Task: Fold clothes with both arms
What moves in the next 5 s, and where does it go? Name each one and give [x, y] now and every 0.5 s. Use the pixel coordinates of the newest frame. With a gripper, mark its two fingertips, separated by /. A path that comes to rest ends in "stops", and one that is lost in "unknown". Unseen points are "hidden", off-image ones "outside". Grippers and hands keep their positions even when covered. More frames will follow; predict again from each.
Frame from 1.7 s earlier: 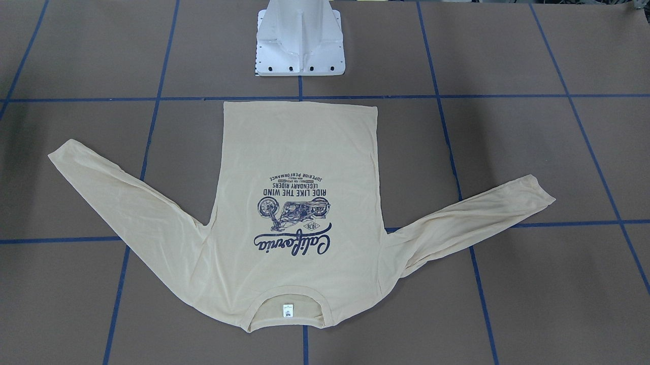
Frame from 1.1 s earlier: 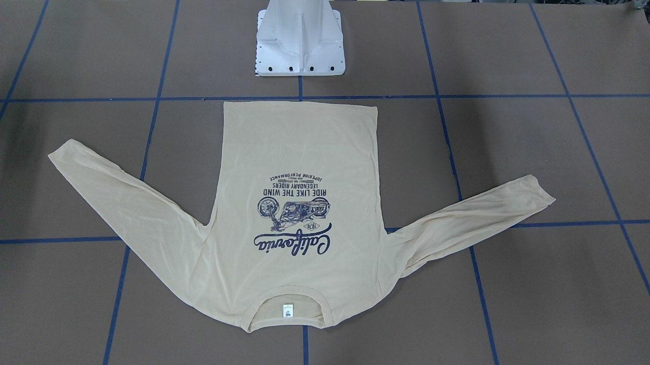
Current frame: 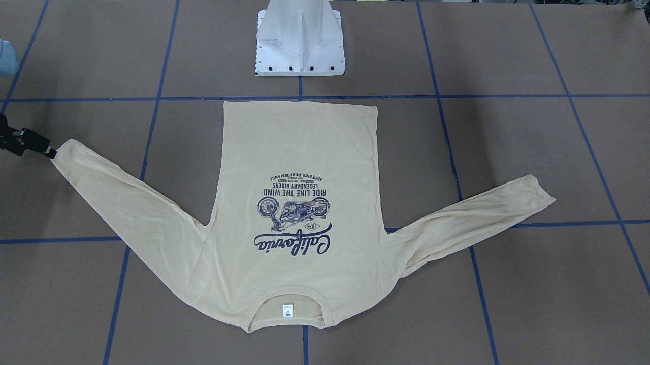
cream long-sleeve shirt: [292, 219] [292, 219] [292, 219] [292, 219] [292, 219] [294, 219] [299, 220] [304, 220] [310, 219] stops
robot's left gripper: outside outside outside outside outside outside outside outside outside outside outside/[646, 150]
robot's right gripper: [55, 156]/[25, 153] [64, 154]/[37, 149] [64, 156]/[38, 151] [61, 156]/[42, 152] [57, 155]/[57, 155] [63, 148]/[63, 148] [126, 175]/[126, 175] [254, 214]/[253, 214] [355, 233]/[355, 233] [393, 234]/[391, 234] [411, 244]/[384, 239]

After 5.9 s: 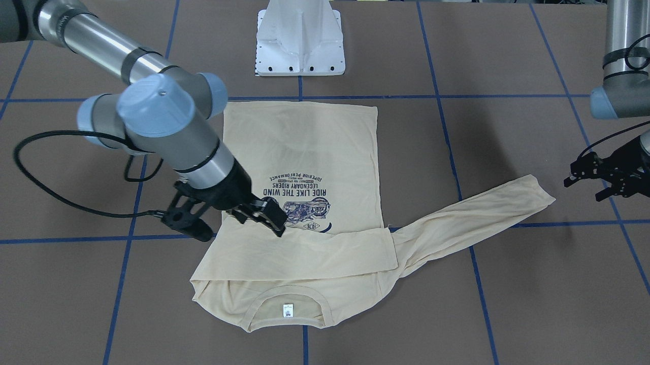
cream long-sleeve shirt: [315, 219] [315, 219] [315, 219] [315, 219] [315, 219] [312, 219] [308, 218] [305, 218] [302, 218] stops
robot's left gripper: [595, 199]/[564, 186] [580, 207]/[554, 196] [565, 208]/[549, 201] [562, 207]/[546, 200] [556, 204]/[545, 199] [541, 196]/[541, 196] [486, 201]/[486, 201] [352, 201]/[352, 201] [249, 210]/[249, 210] [211, 212]/[211, 212] [198, 207]/[197, 207]
robot's right gripper: [278, 233]/[244, 221] [231, 232]/[200, 219] [226, 232]/[196, 219] [226, 231]/[196, 219] [226, 232]/[195, 219] [213, 234]/[183, 220] [126, 239]/[97, 227] [52, 232]/[21, 225] [33, 232]/[1, 224] stops

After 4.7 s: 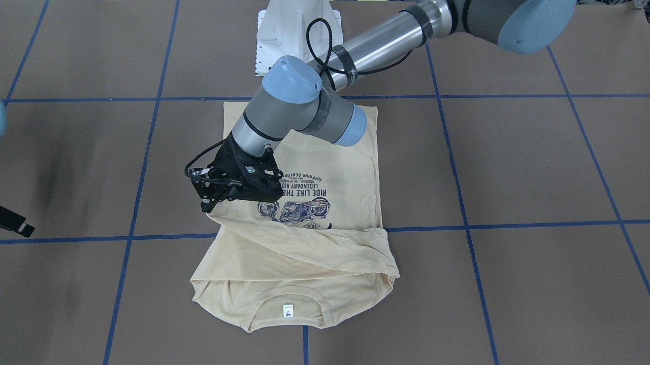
robot's left gripper: [204, 211]/[204, 211] [199, 207]/[191, 207] [242, 205]/[206, 205] [330, 200]/[300, 195] [347, 200]/[318, 194] stops
robot's right gripper: [31, 233]/outside [50, 230]/[19, 222] [161, 189]/[135, 177] [228, 136]/[207, 125] [241, 110]/[224, 98] [234, 109]/[220, 96] [233, 109]/[219, 96] [233, 109]/[219, 96] [233, 108]/[220, 97] [232, 108]/[222, 99] [227, 103]/[227, 103]

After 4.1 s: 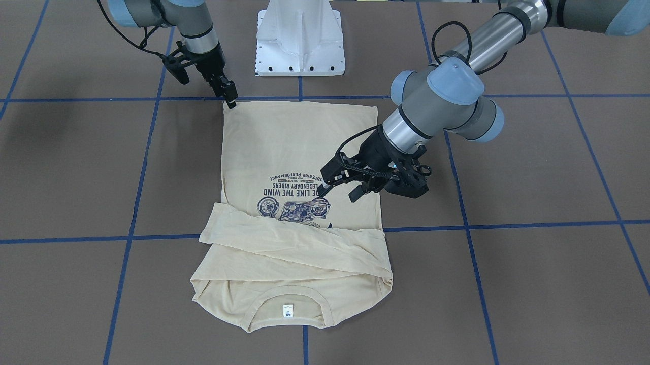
cream long-sleeve shirt: [297, 217] [297, 217] [297, 217] [296, 215] [295, 214] [295, 214] [295, 214] [295, 214] [295, 204] [295, 193] [297, 192]
robot's left gripper: [349, 201]/[319, 195] [349, 201]/[320, 195] [353, 201]/[324, 196] [379, 180]/[354, 177] [388, 131]/[363, 131] [376, 108]/[356, 111] [373, 106]/[357, 109] [372, 107]/[359, 110] [366, 108]/[366, 108] [365, 88]/[365, 88] [358, 57]/[358, 57]
robot's right gripper: [233, 108]/[221, 97] [230, 107]/[223, 100] [228, 102]/[228, 102] [222, 94]/[222, 94] [217, 92]/[217, 92] [217, 91]/[217, 91] [218, 91]/[218, 91] [218, 91]/[218, 91] [218, 91]/[218, 91] [220, 86]/[220, 86] [216, 70]/[216, 70]

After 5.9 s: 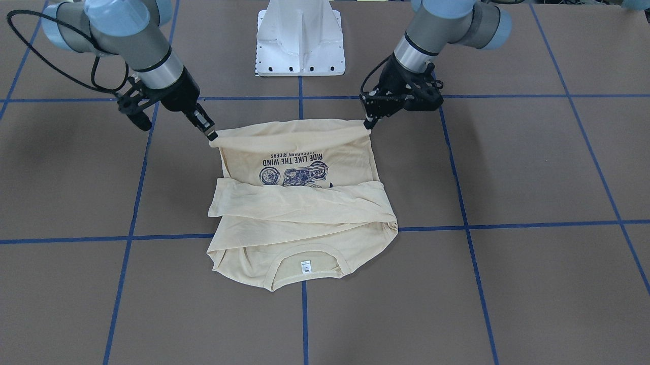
cream long-sleeve shirt: [301, 204] [302, 216] [303, 219] stops
robot's left gripper: [367, 131]/[367, 131] [395, 175]/[395, 175] [396, 210]/[395, 210] [406, 244]/[406, 244] [408, 250]/[407, 250] [410, 249]/[401, 251] [412, 235]/[402, 237] [416, 231]/[406, 232] [418, 231]/[408, 232] [425, 232]/[414, 233] [428, 231]/[418, 233]
robot's right gripper: [213, 140]/[213, 140] [194, 205]/[194, 205] [205, 256]/[205, 256] [210, 276]/[210, 276] [213, 277]/[213, 277] [225, 288]/[206, 268] [211, 220]/[193, 197] [225, 183]/[210, 165] [231, 175]/[217, 161] [226, 173]/[224, 171] [224, 167]/[224, 167]

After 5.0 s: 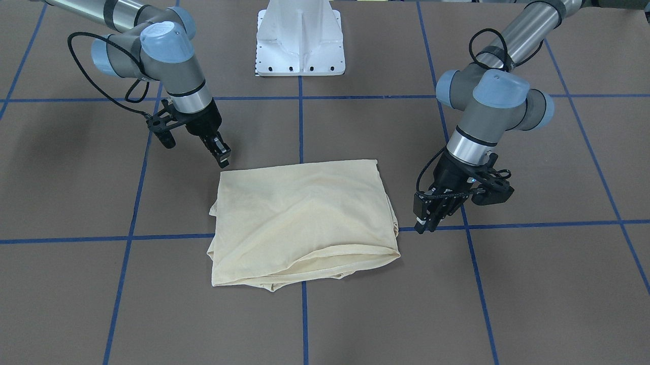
cream long-sleeve shirt: [303, 222] [303, 222] [303, 222] [303, 222] [295, 215] [282, 203] [272, 184] [261, 165] [254, 151] stops
robot's left gripper: [428, 231]/[418, 233] [431, 231]/[421, 233] [432, 231]/[421, 233] [432, 231]/[421, 233] [432, 232]/[421, 234] [426, 226]/[415, 227] [402, 196]/[392, 196] [369, 162]/[357, 163] [355, 149]/[344, 151] [348, 142]/[337, 144] [342, 141]/[332, 142]
robot's right gripper: [224, 167]/[224, 167] [222, 173]/[220, 172] [225, 182]/[214, 169] [230, 182]/[221, 171] [226, 178]/[225, 178] [216, 148]/[216, 148] [225, 82]/[225, 81] [229, 73]/[216, 64] [223, 117]/[206, 101] [219, 158]/[203, 140] [212, 167]/[196, 148]

